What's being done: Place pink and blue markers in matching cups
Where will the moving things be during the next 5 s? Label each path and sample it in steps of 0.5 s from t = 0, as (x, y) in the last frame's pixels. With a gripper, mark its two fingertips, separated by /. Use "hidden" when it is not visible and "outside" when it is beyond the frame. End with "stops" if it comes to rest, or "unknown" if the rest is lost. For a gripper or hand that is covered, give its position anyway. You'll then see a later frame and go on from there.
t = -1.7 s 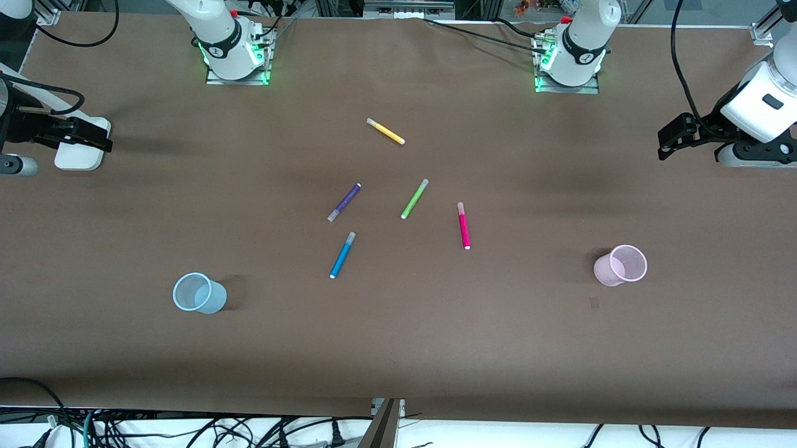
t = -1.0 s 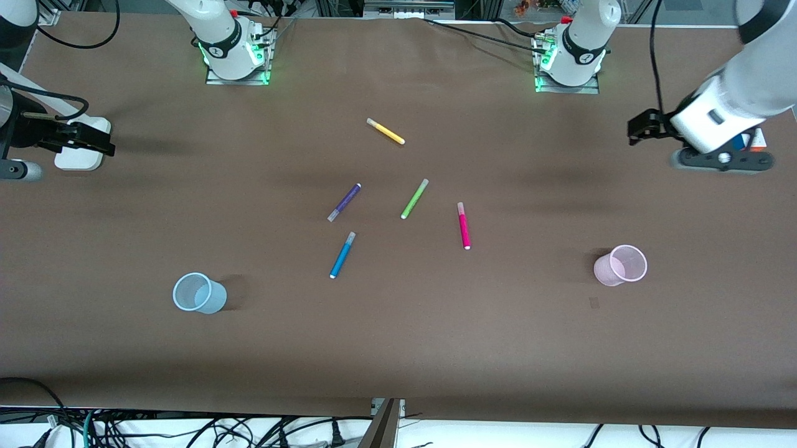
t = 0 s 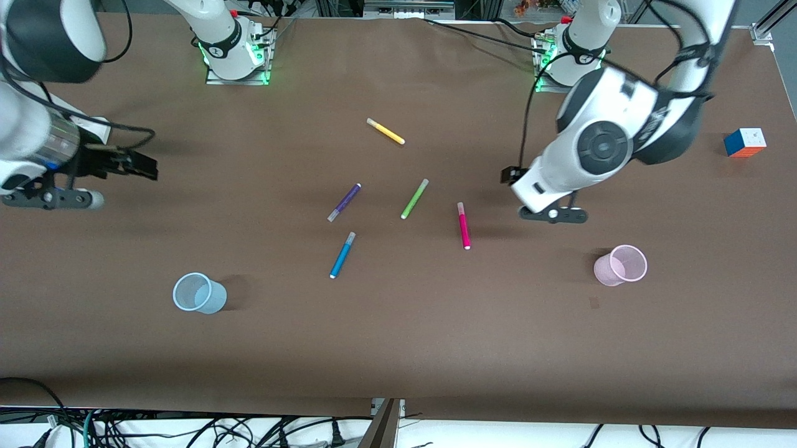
blue marker: (342, 255) (342, 255) (342, 255) (342, 255) (342, 255) (342, 255) (342, 255) (335, 254) (314, 253) (258, 255) (211, 259)
robot's left gripper: (512, 181)/(551, 184) (464, 197)/(498, 199) (448, 202)/(480, 206) (446, 204)/(473, 208) (455, 207)/(464, 208) (457, 207)/(463, 208) (473, 204)/(479, 205) (521, 198)/(527, 200) (601, 193)/(607, 198) (669, 212)/(673, 218) (681, 237)/(683, 244)
robot's right gripper: (106, 174)/(153, 176) (191, 212)/(231, 223) (260, 235)/(292, 251) (296, 244)/(326, 259) (320, 253)/(348, 267) (325, 253)/(354, 264) (327, 254)/(353, 263) (336, 259)/(343, 261) (309, 256)/(315, 258) (253, 258)/(259, 260) (207, 263)/(212, 266)

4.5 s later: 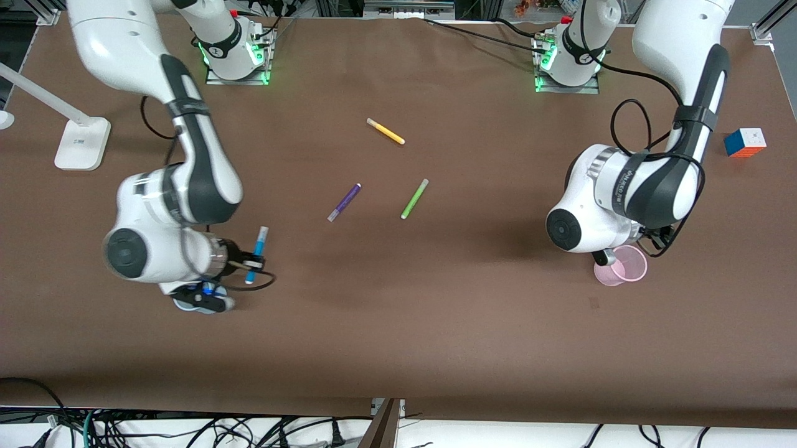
blue marker: (257, 255) (211, 259) (203, 265) (200, 269) (195, 274) (190, 282) (199, 293) stops
robot's left gripper: (670, 212)/(674, 219) (681, 237)/(683, 244) (675, 246)/(677, 253) (665, 235)/(675, 265) (647, 221)/(665, 256) (622, 208)/(656, 229) (617, 222)/(659, 233) (651, 201)/(703, 211) (685, 185)/(739, 191) (675, 169)/(728, 174) (676, 168)/(728, 173)
robot's right gripper: (252, 258)/(258, 260) (207, 263)/(211, 266) (200, 270)/(203, 273) (200, 272)/(203, 275) (195, 276)/(196, 279) (192, 284)/(192, 289) (189, 281)/(188, 295) (183, 276)/(181, 299) (147, 247)/(160, 267) (103, 173)/(145, 187) (80, 159)/(129, 169)

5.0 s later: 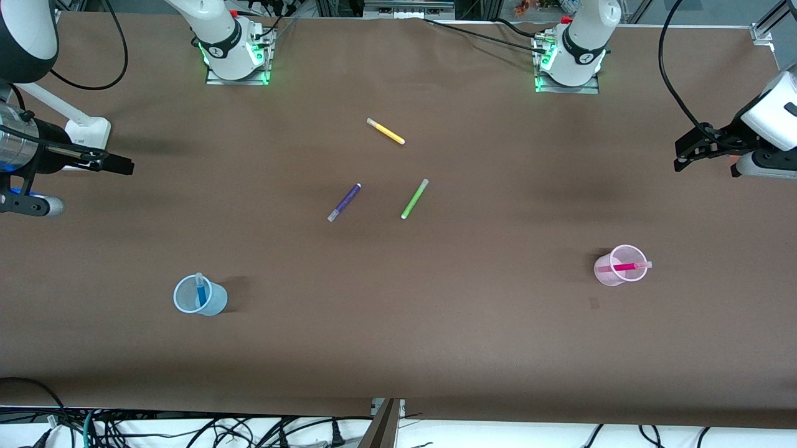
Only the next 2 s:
robot's right gripper: (80, 159)/(129, 169) (77, 164)/(127, 170) (77, 154)/(126, 159) (59, 135)/(110, 140) (70, 132)/(121, 136)

